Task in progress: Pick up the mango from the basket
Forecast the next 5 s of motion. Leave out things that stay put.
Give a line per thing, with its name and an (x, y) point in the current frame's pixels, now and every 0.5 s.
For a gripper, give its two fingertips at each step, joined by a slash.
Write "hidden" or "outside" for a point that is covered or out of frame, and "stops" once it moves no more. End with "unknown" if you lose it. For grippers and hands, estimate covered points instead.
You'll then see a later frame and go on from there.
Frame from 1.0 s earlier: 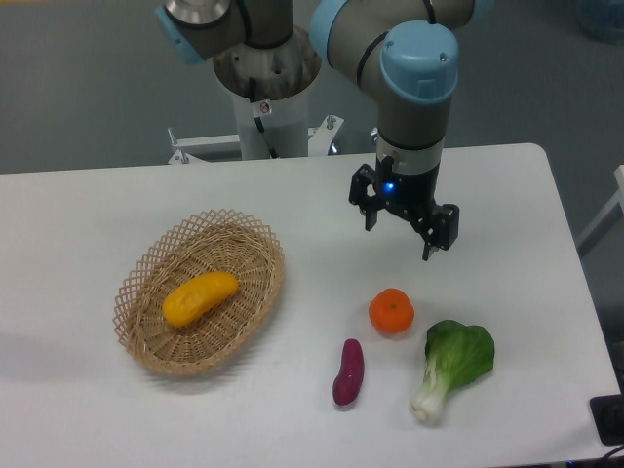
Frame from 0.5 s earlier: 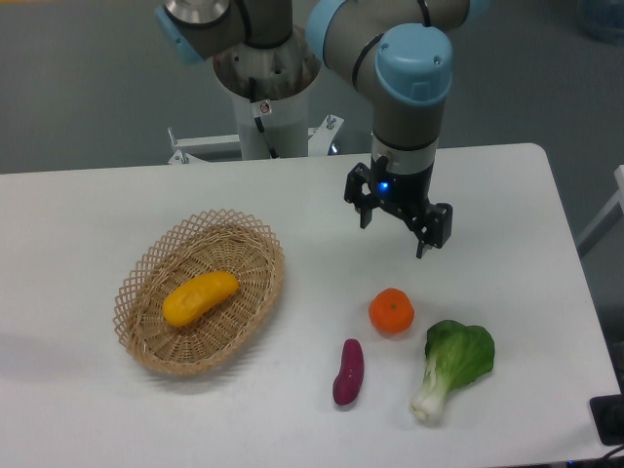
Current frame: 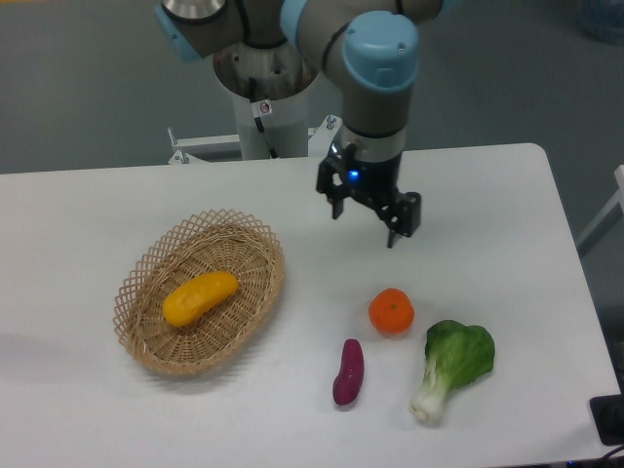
yellow mango: (200, 297) (200, 297) (200, 297) (200, 297) (200, 297) (200, 297) (199, 298) (198, 299) (219, 303) (275, 298) (358, 271)
gripper: (393, 241)/(342, 215) (308, 257)/(258, 235) (244, 289)/(198, 265) (219, 310)/(181, 281) (212, 307)/(175, 278) (213, 313)/(177, 283) (208, 316)/(174, 288) (200, 312)/(182, 297) (201, 315)/(183, 300) (281, 317)/(258, 304) (377, 286)/(353, 272)

